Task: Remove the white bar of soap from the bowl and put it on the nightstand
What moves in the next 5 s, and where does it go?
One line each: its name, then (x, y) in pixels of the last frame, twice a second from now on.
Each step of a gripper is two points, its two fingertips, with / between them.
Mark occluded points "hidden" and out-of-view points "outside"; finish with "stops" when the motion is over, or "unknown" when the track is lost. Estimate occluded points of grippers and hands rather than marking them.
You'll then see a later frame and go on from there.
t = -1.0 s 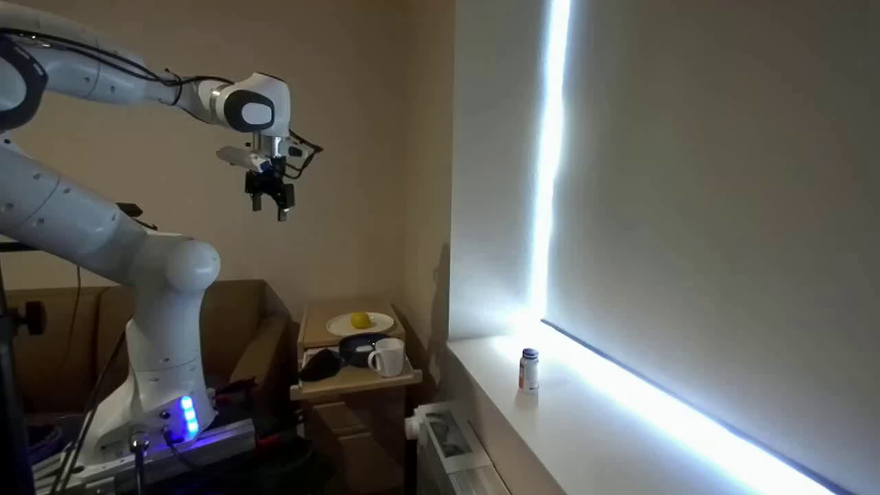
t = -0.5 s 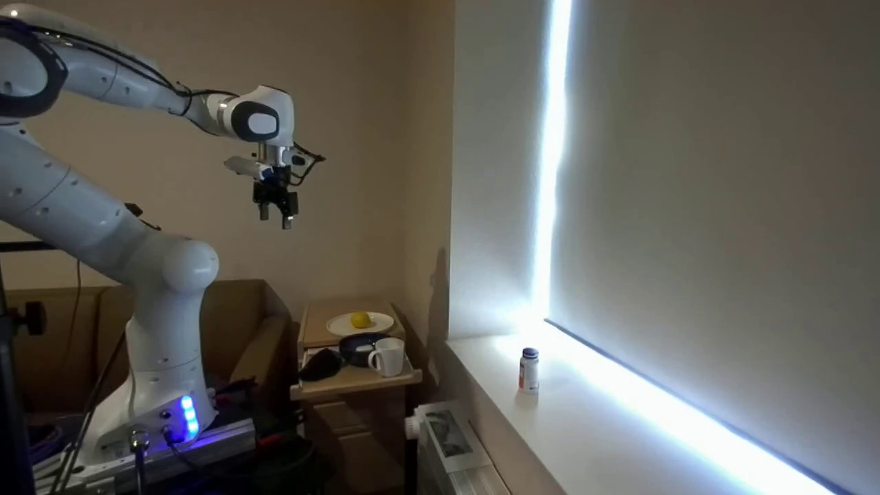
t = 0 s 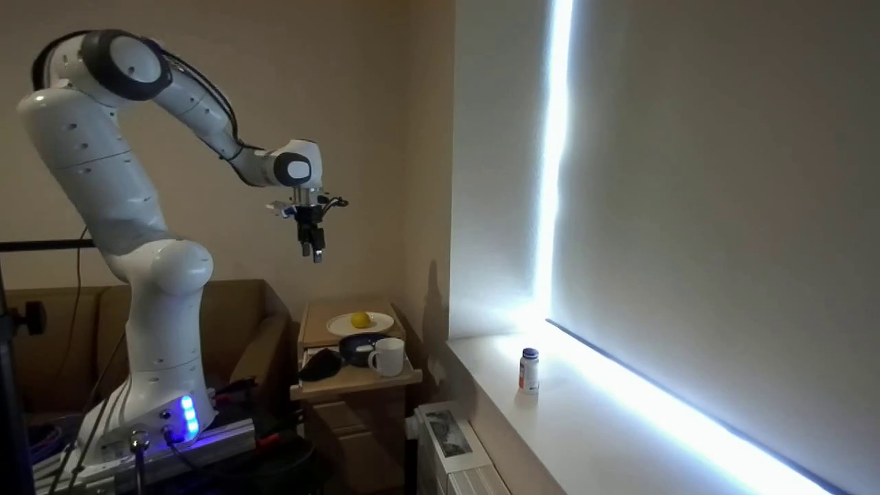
gripper: (318, 261)/(307, 255) (332, 275)/(325, 268) (340, 300)/(336, 292) (357, 320)/(357, 309) (358, 322)/(358, 311) (359, 338)/(359, 328) (359, 342)/(360, 332) (359, 348)/(360, 338) (363, 353)/(364, 342) (363, 358)/(365, 347) (365, 355)/(366, 349)

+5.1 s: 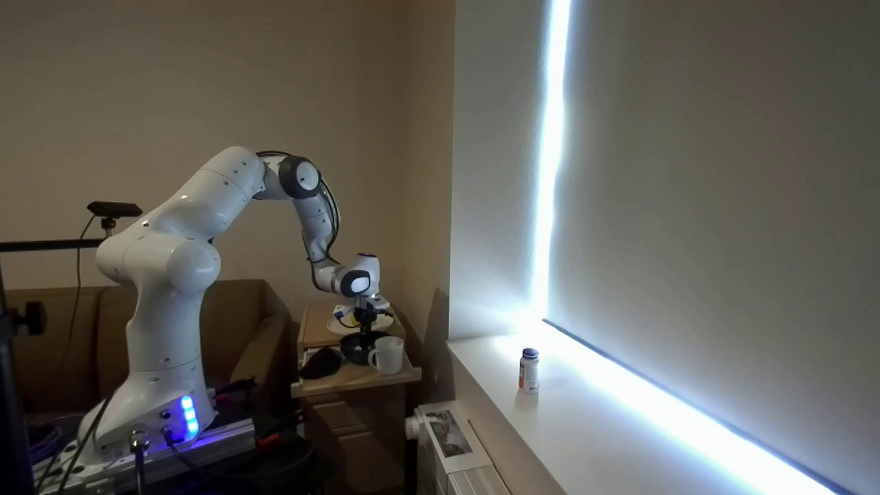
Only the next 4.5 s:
white bar of soap: (364, 348) (353, 327) (342, 307) (320, 292) (309, 299) (311, 312) (313, 318) (312, 323) (311, 329) (311, 331)
gripper: (365, 355)/(367, 349) (369, 351)/(370, 345) (367, 320)/(367, 313) (317, 296)/(314, 289) (317, 304)/(313, 299) (317, 318)/(314, 313) (320, 325)/(316, 320) (319, 335)/(316, 330) (315, 335)/(312, 328) (314, 333)/(309, 324)

